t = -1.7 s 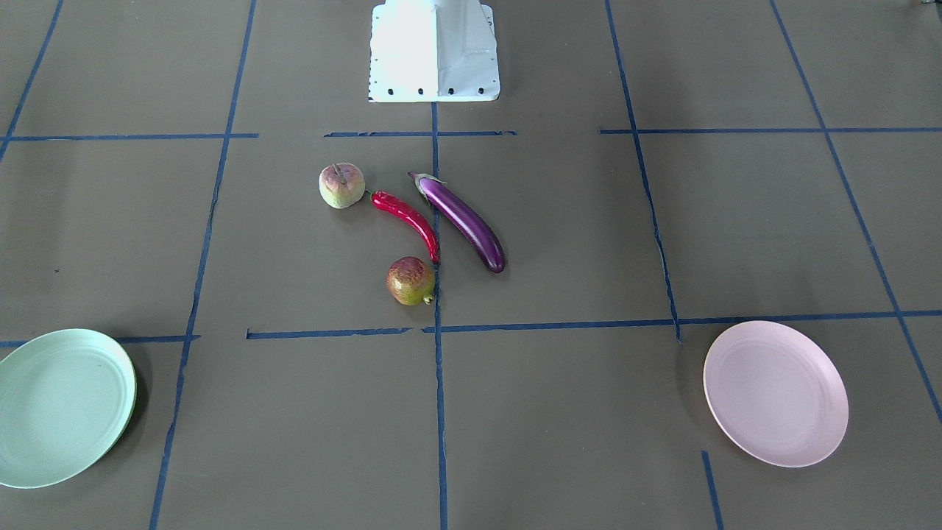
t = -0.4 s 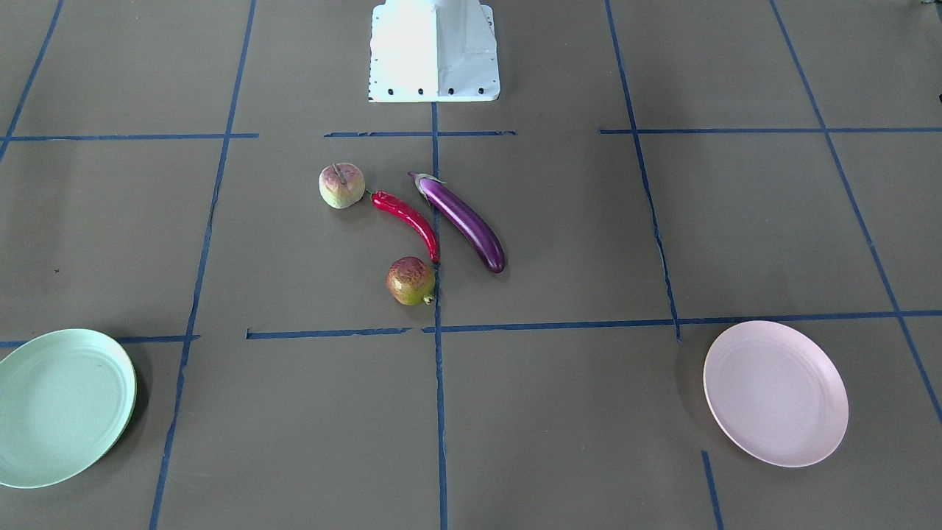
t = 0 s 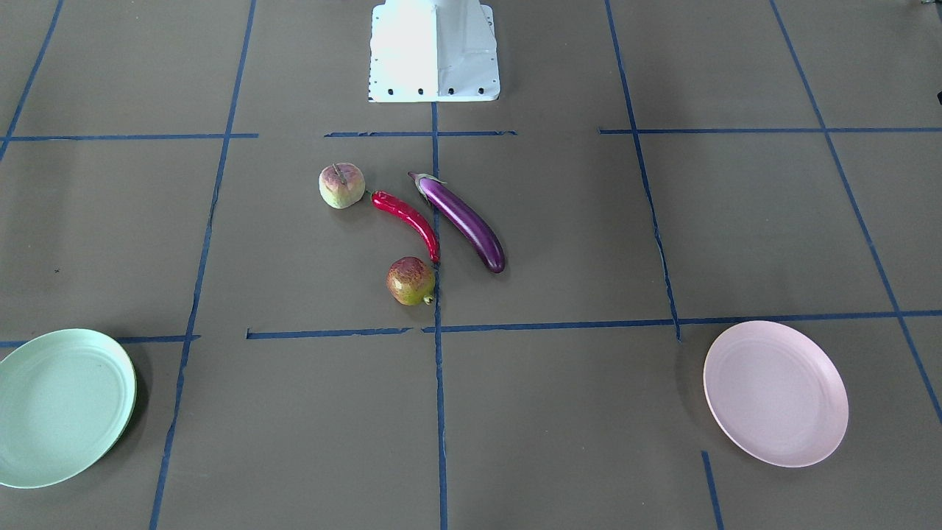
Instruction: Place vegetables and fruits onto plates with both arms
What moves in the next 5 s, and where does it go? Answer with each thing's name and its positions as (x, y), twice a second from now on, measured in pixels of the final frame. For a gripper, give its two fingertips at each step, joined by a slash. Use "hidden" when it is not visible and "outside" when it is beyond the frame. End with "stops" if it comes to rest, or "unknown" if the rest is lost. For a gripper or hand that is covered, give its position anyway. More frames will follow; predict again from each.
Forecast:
pale green-pink peach: (341, 185) (341, 185) (341, 185) (341, 185) (341, 185) (341, 185) (341, 185) (324, 195) (279, 219) (197, 271) (49, 374)
robot's left gripper: outside outside/(941, 102) outside/(941, 102) outside/(940, 98) outside/(930, 99) outside/(927, 100) outside/(926, 101) outside/(926, 101) outside/(926, 100) (909, 134)/(859, 124) (720, 165)/(671, 165)
robot's right gripper: outside outside outside (167, 196)/(118, 204) (329, 167)/(283, 167) (383, 169)/(335, 160) (365, 182)/(316, 171) (361, 189)/(314, 178) (338, 202)/(295, 192) (211, 272)/(153, 266) (66, 374)/outside

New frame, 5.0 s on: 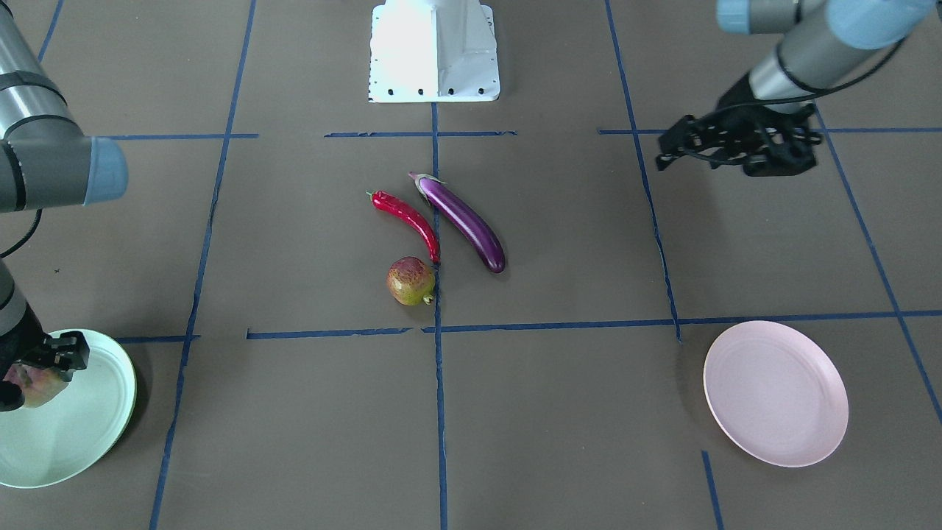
pale green-pink peach: (38, 381) (46, 382) (54, 382) (62, 384) (73, 391) (85, 399) stops
red-green pomegranate: (411, 281) (411, 281) (411, 281) (411, 281) (411, 281) (411, 281) (411, 281) (411, 281) (409, 282) (407, 282) (301, 332)
purple eggplant: (462, 222) (462, 222) (462, 222) (472, 226) (553, 255) (634, 285) (701, 319) (765, 355) (793, 373) stops
robot's left gripper: (704, 165)/(655, 166) (549, 189)/(504, 202) (512, 221)/(470, 240) (500, 232)/(460, 250) (499, 255)/(482, 263) (646, 300)/(627, 308) (813, 372)/(797, 382) (861, 394)/(832, 412) (874, 388)/(827, 417) (781, 367)/(740, 396) (586, 286)/(552, 313)
robot's right gripper: (61, 379)/outside (38, 395)/outside (70, 374)/outside (104, 354)/(34, 368) (235, 293)/(176, 299) (347, 251)/(293, 251) (412, 251)/(360, 247) (425, 265)/(374, 259) (431, 282)/(380, 274) (428, 287)/(382, 279) (354, 327)/(305, 318)

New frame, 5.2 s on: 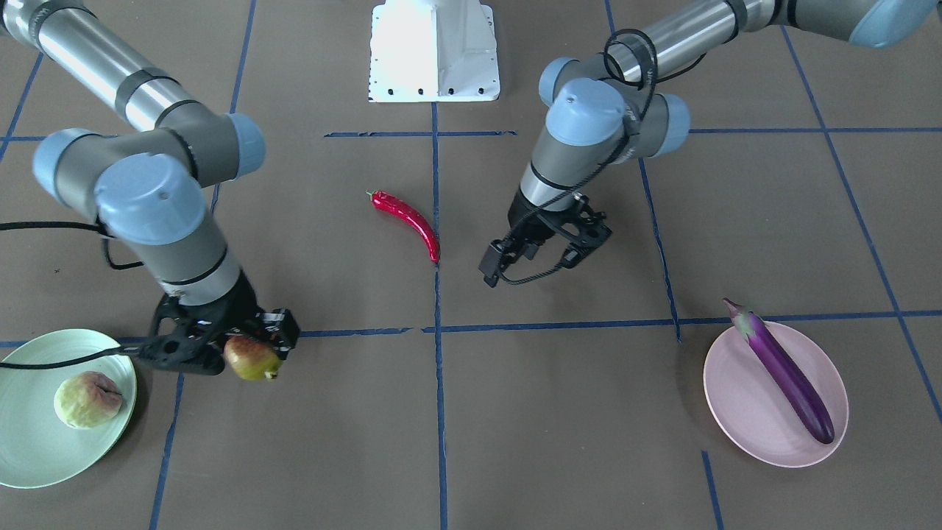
red-green pomegranate: (252, 355) hidden hidden hidden hidden (9, 393) (5, 407) stops
red chili pepper: (411, 219) (411, 219) (411, 219) (424, 226) (529, 281) (635, 335) (741, 387) (781, 407) (786, 412) stops
robot's left gripper: (531, 261)/(496, 286) (458, 218)/(423, 243) (431, 220)/(398, 249) (425, 217)/(395, 244) (429, 253)/(422, 259) (593, 325)/(585, 333) (764, 396)/(755, 403) (820, 415)/(810, 422) (819, 373)/(780, 398) (824, 210)/(778, 218) (860, 143)/(805, 137)
robot's right gripper: (290, 354)/(237, 348) (89, 420)/(22, 420) (0, 427)/outside outside (11, 417)/outside (9, 395)/outside (22, 323)/outside (16, 215)/outside (9, 182)/outside outside outside

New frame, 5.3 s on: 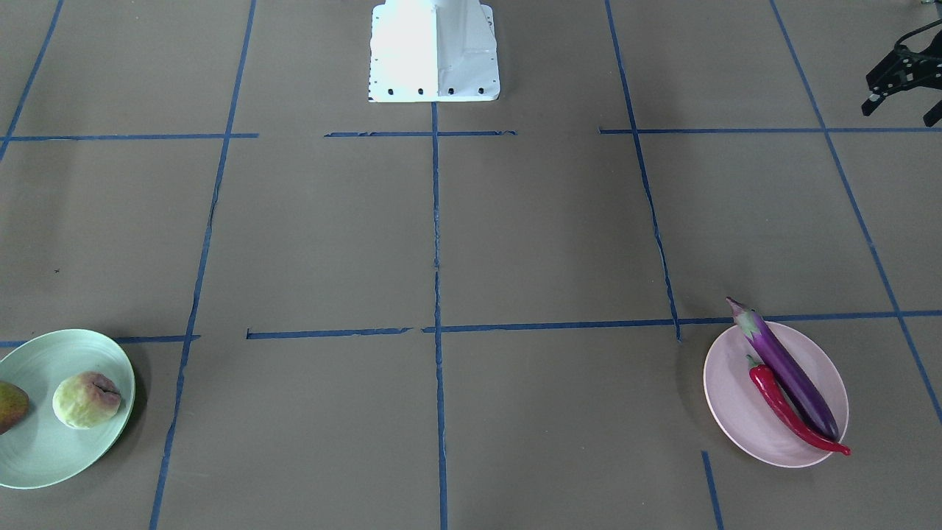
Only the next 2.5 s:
robot's left gripper: (921, 124)/(865, 114) outside/(899, 99) outside/(899, 102) outside/(896, 99) stops

